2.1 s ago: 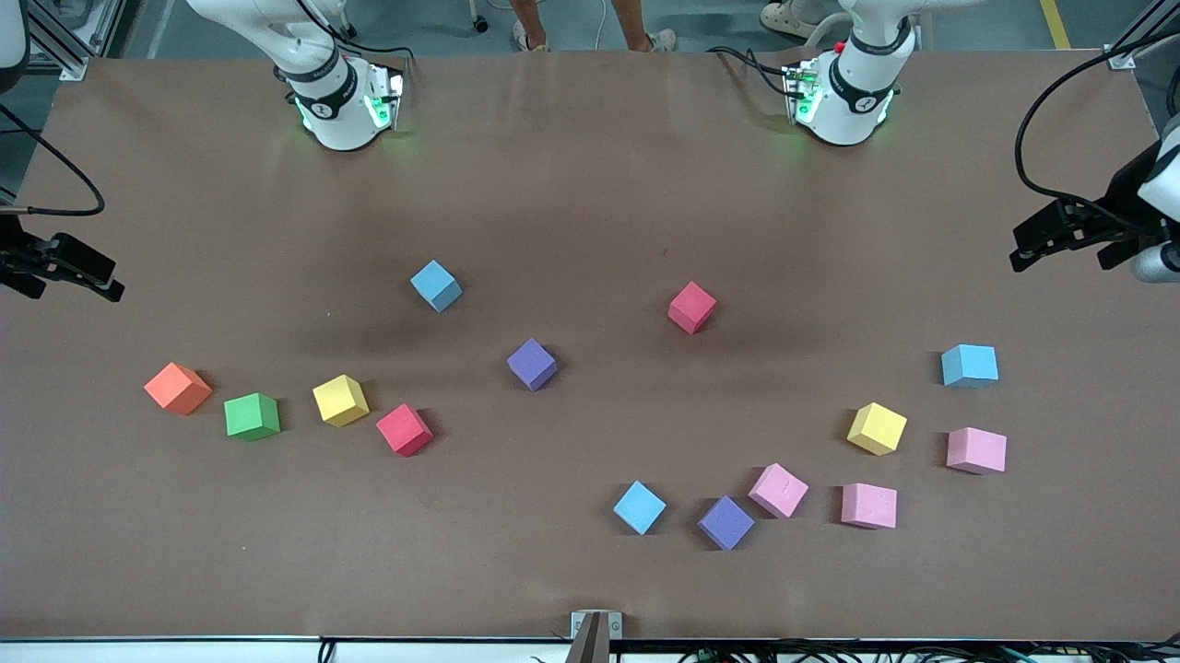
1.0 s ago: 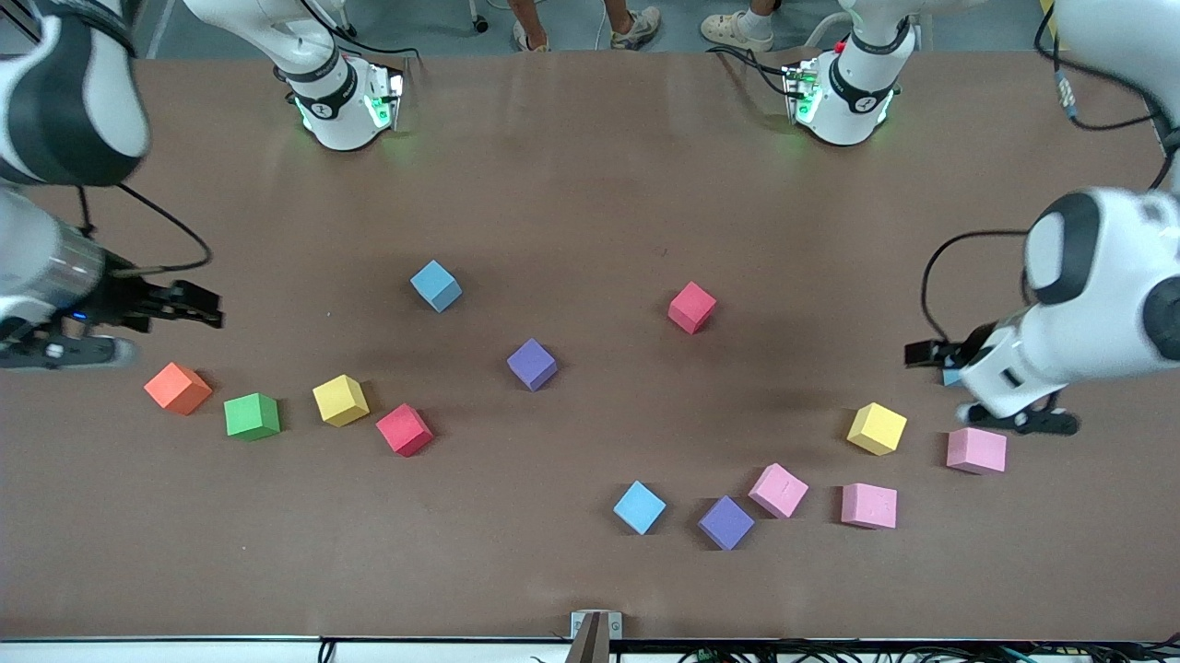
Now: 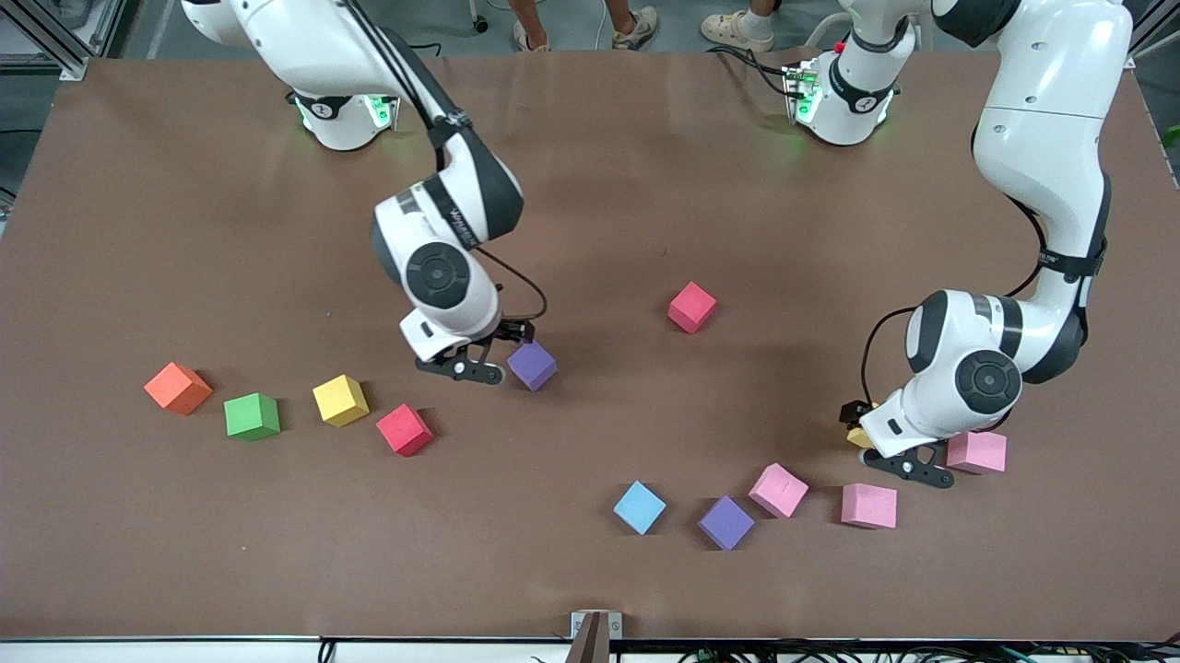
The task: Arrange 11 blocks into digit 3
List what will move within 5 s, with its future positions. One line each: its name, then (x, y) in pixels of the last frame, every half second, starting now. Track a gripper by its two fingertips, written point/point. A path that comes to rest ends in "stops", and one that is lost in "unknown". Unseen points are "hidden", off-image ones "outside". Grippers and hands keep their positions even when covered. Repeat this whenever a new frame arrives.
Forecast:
yellow block: (878, 429) (874, 426) (872, 394) (799, 316) (725, 287) hidden hidden (607, 241) (597, 233) stops
purple block: (533, 365) (533, 365) (533, 365) (533, 365) (526, 368) (521, 379) (516, 384) (499, 372) (504, 359) (500, 340) (482, 327)
robot's left gripper: (852, 426)/(904, 440) (862, 427)/(881, 432) (868, 401)/(883, 403) (791, 316)/(806, 316) (693, 299)/(707, 297) (622, 277)/(634, 275) (598, 249)/(610, 247) (600, 245)/(611, 244) (590, 234)/(601, 233) (584, 238)/(596, 237) (577, 239)/(602, 237)
robot's right gripper: (464, 327)/(515, 337) (511, 325)/(550, 353) (511, 334)/(547, 365) (511, 339)/(546, 369) (512, 351)/(537, 373) (504, 370)/(524, 390) (504, 376)/(525, 396) (484, 364)/(504, 386) (489, 346)/(504, 373) (498, 318)/(507, 347) (477, 312)/(479, 341)

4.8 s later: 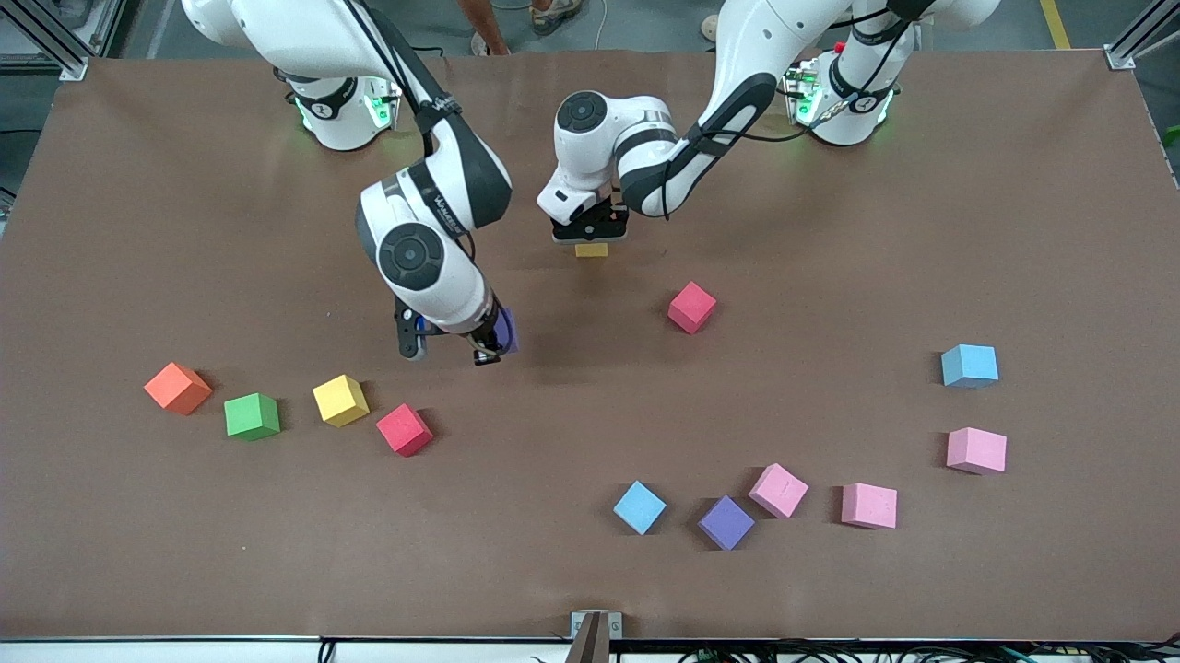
purple block: (496, 331) (468, 322) (466, 313) (490, 288) (520, 256) (538, 252) (551, 247) (557, 241) stops
robot's left gripper: (583, 239)/(596, 238) (565, 239)/(609, 236) (576, 263)/(625, 256) (677, 343)/(727, 327) (675, 342)/(710, 310) (675, 337)/(703, 300) (674, 328)/(703, 293) (681, 324)/(710, 288) (674, 324)/(701, 289) (677, 310)/(704, 277) (681, 313)/(702, 289)
robot's right gripper: (492, 317)/(496, 347) (462, 308)/(463, 337) (458, 300)/(458, 329) (484, 275)/(483, 303) (515, 245)/(515, 271) (535, 247)/(534, 272) (547, 236)/(546, 261) (553, 230)/(552, 254) stops

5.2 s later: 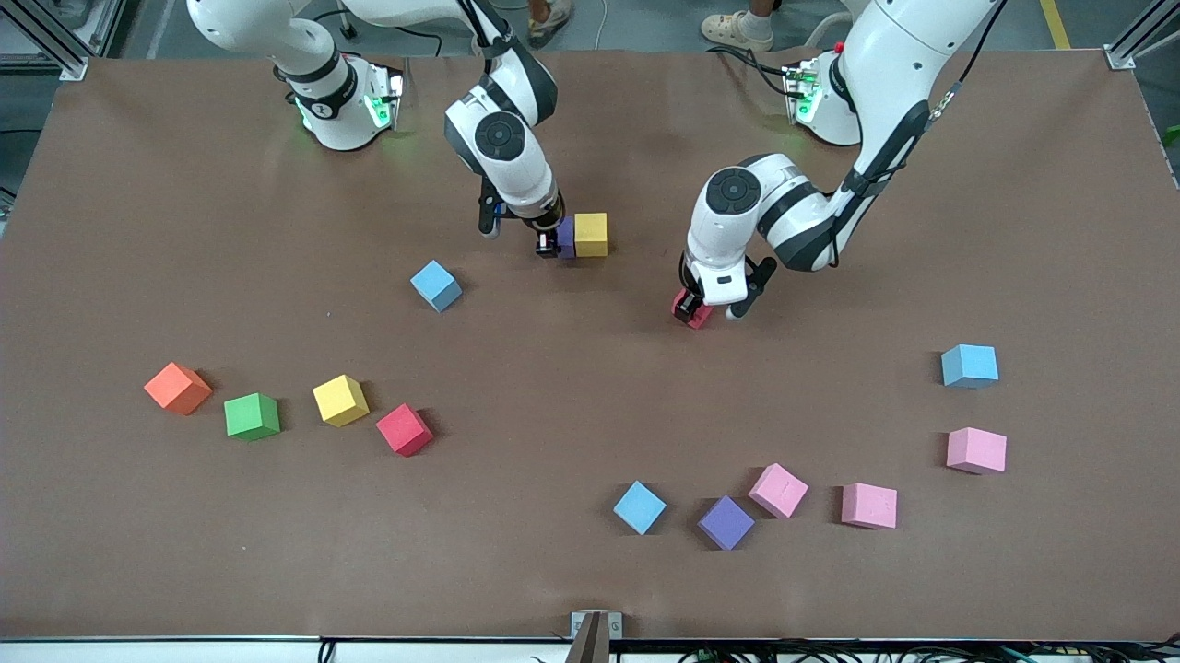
red block: (691, 306) (678, 292) (656, 267) (637, 241) (632, 234) stops
robot's left gripper: (690, 312)/(698, 300) (678, 296)/(679, 292) (655, 269)/(655, 266) (633, 242)/(633, 239) (631, 239)/(631, 235) (632, 239)/(632, 236) (630, 240)/(630, 237) (624, 238)/(624, 234) (623, 238)/(623, 235) (622, 239)/(622, 235) (623, 252)/(622, 220)
robot's right gripper: (556, 225)/(555, 249) (557, 222)/(557, 246) (555, 212)/(555, 253) (550, 225)/(546, 267) (534, 232)/(528, 278) (491, 263)/(495, 308) (417, 313)/(442, 351) (405, 312)/(436, 346) (394, 282)/(432, 314) (405, 284)/(441, 314) (406, 276)/(442, 304)

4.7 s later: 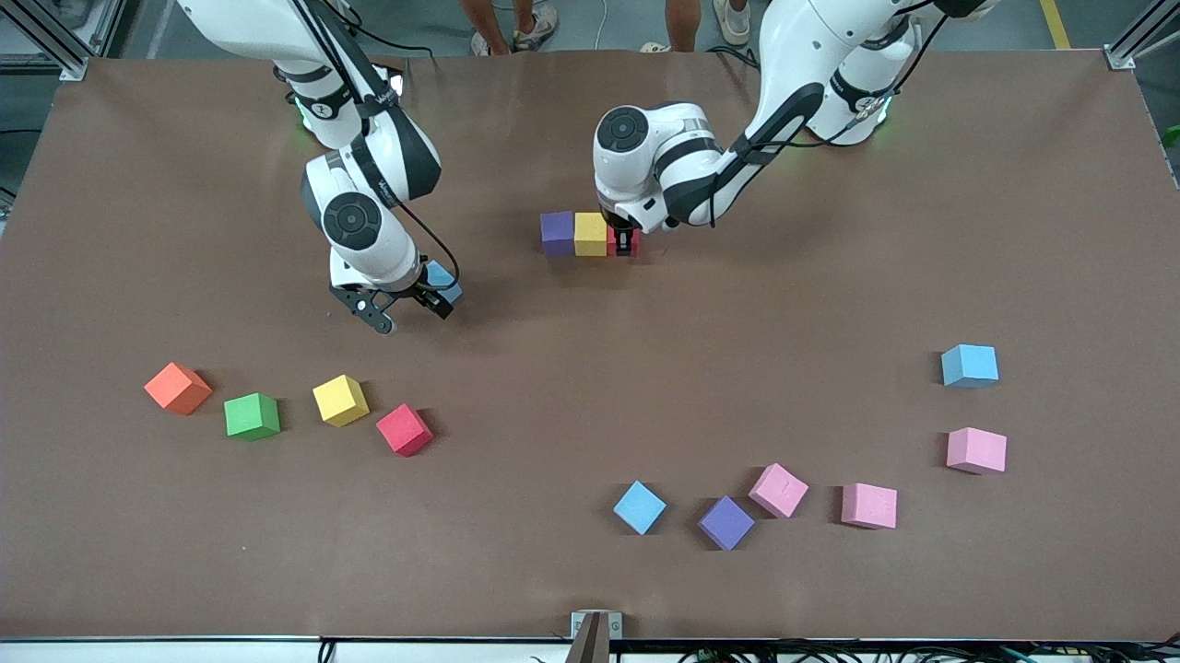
light blue block: (435, 285) (435, 285) (435, 285) (435, 285) (435, 285) (438, 298) (463, 321) (511, 327) (539, 307) (550, 290) (557, 278)
robot's left gripper: (622, 239)/(622, 235) (624, 255)/(624, 214) (625, 252)/(624, 211) (626, 250)/(626, 208) (644, 277)/(652, 234) (715, 357)/(738, 313) (808, 404)/(847, 369) (862, 478)/(898, 442) (877, 489)/(929, 483) (845, 503)/(899, 504) (852, 509)/(904, 511)
robot's right gripper: (404, 281)/(440, 310) (409, 276)/(445, 303) (410, 271)/(444, 298) (418, 267)/(452, 294) (420, 268)/(451, 292) (424, 278)/(447, 293) (445, 312)/(473, 321) (488, 321)/(518, 319) (521, 302)/(549, 297) (527, 287)/(555, 283) (538, 277)/(565, 272)

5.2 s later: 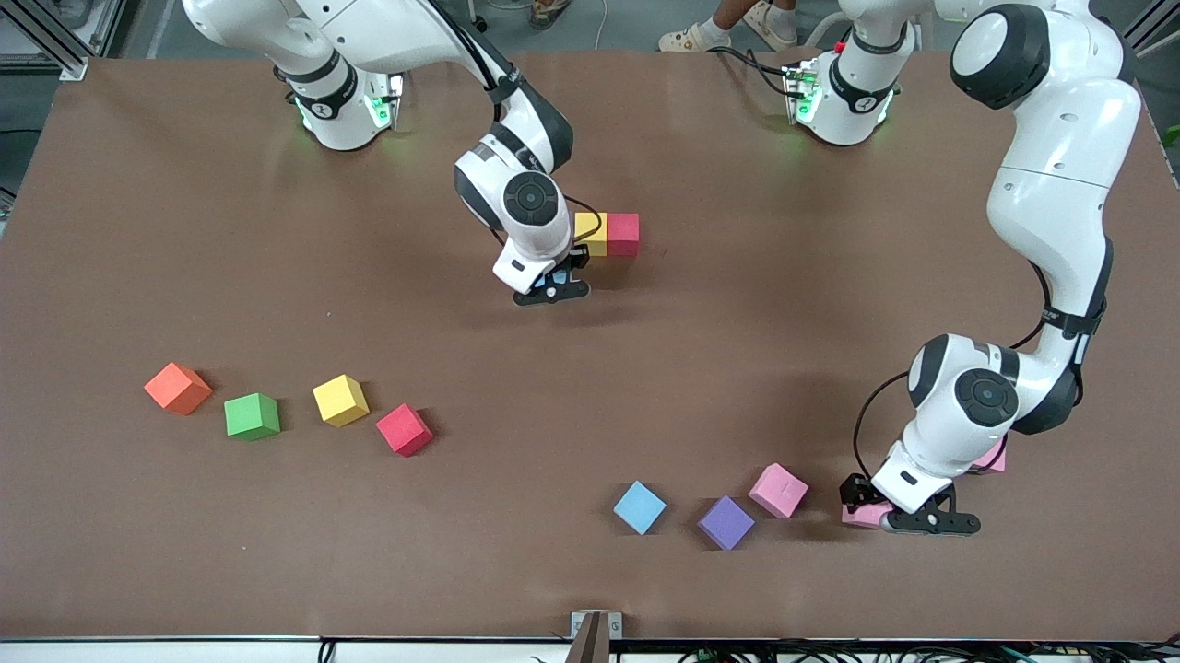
pink block: (868, 505) (877, 502) (869, 470) (852, 456) (846, 452) stops
robot's left gripper: (854, 510)/(898, 512) (873, 516)/(881, 516) (876, 474)/(884, 471) (854, 461)/(860, 456) stops
robot's right gripper: (538, 274)/(565, 270) (544, 267)/(570, 263) (544, 265)/(571, 261) (544, 263)/(571, 260) (544, 261)/(571, 258) (544, 260)/(571, 257) (532, 257)/(576, 252) (529, 278)/(577, 276) (435, 360)/(482, 374) (393, 406)/(433, 432) (375, 419)/(412, 448)

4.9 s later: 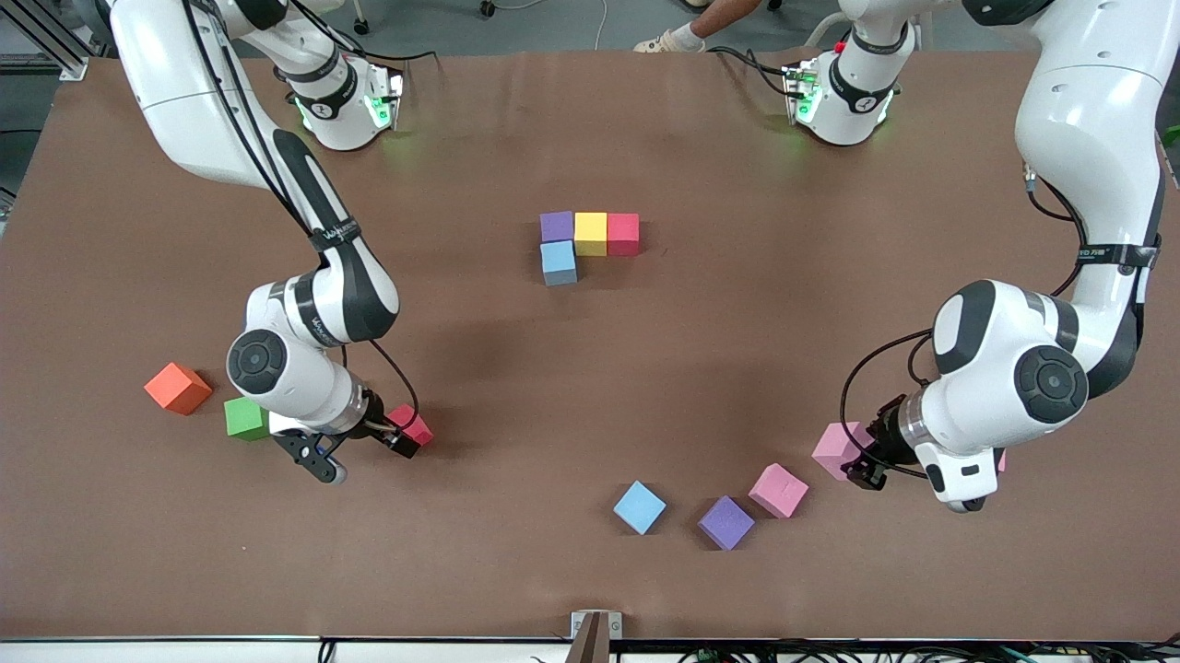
red block: (404, 429) (404, 429) (404, 429) (404, 429) (404, 428) (420, 428) (490, 402) (554, 346) (559, 323) (564, 307) (564, 304)
robot's right gripper: (376, 419)/(413, 447) (372, 419)/(408, 449) (375, 415)/(408, 448) (380, 413)/(412, 446) (385, 414)/(414, 443) (395, 422)/(416, 443) (478, 396)/(506, 408) (545, 342)/(577, 340) (539, 324)/(569, 319) (548, 314)/(577, 308) (548, 311)/(577, 305)

